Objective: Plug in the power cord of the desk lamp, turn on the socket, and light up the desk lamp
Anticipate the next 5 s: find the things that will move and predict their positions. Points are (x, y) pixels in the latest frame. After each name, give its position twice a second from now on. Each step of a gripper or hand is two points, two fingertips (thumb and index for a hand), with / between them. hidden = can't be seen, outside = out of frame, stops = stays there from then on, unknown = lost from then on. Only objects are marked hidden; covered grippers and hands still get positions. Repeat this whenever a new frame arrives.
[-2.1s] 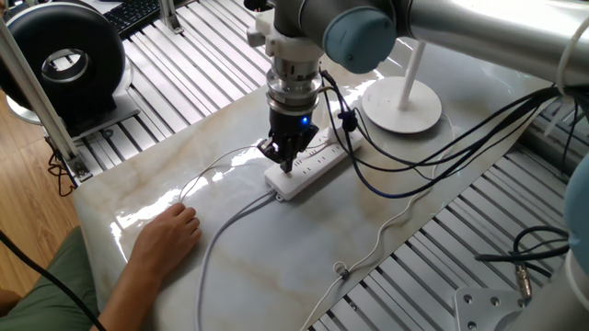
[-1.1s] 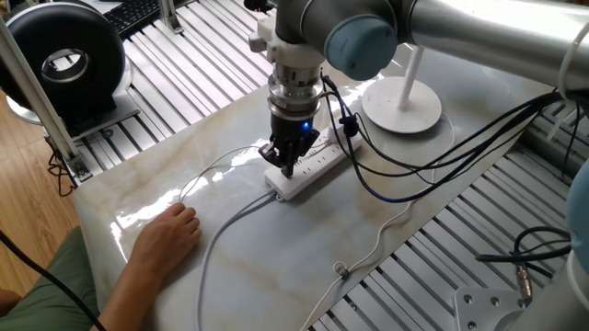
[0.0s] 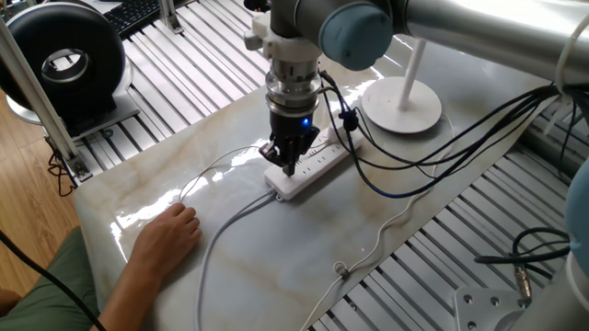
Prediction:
human hand: (171, 211)/(183, 205) (171, 211)/(183, 205) (171, 211)/(183, 205) (164, 216)/(176, 212) (197, 215)/(212, 210) (220, 216)/(234, 211) (217, 219)/(230, 214) stops
gripper: (289, 172)/(289, 172) (293, 160)/(294, 159) (304, 126)/(304, 126) (332, 93)/(332, 93) (354, 74)/(354, 74) (373, 67)/(373, 67) (382, 64)/(382, 64) (382, 70)/(382, 69) (385, 72)/(385, 72) stops

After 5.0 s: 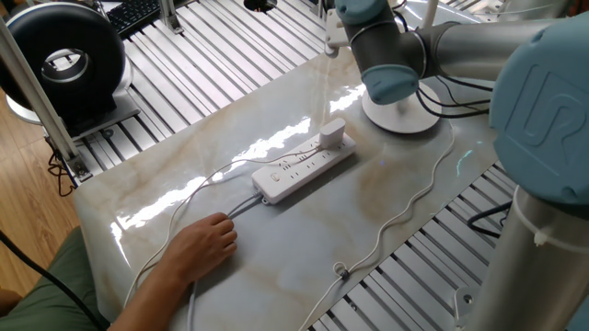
gripper: (386, 77)/(386, 76) (385, 78)/(385, 77) (385, 79)/(385, 79) (385, 80)/(385, 80) (384, 82)/(384, 82) (384, 85)/(384, 85) (384, 88)/(384, 88) (384, 93)/(384, 92) (383, 98)/(383, 98) (382, 105)/(382, 105) (380, 111)/(380, 110)

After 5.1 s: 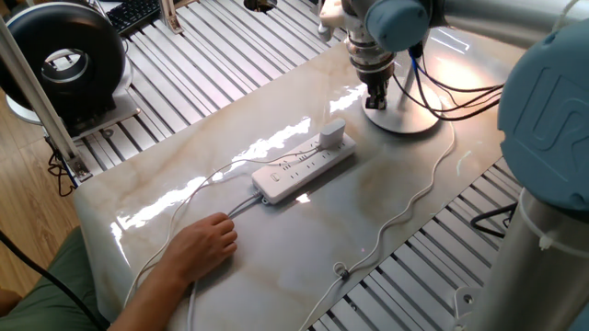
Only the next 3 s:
human hand: (214, 221)/(227, 216) (214, 221)/(227, 216) (214, 221)/(227, 216) (214, 221)/(227, 216) (204, 219)/(217, 214) (154, 210)/(168, 204) (104, 201)/(119, 193)
gripper: (379, 111)/(379, 111) (379, 114)/(379, 114) (383, 111)/(383, 111) (371, 114)/(371, 114) (328, 123)/(328, 123) (283, 116)/(283, 116) (276, 109)/(276, 109)

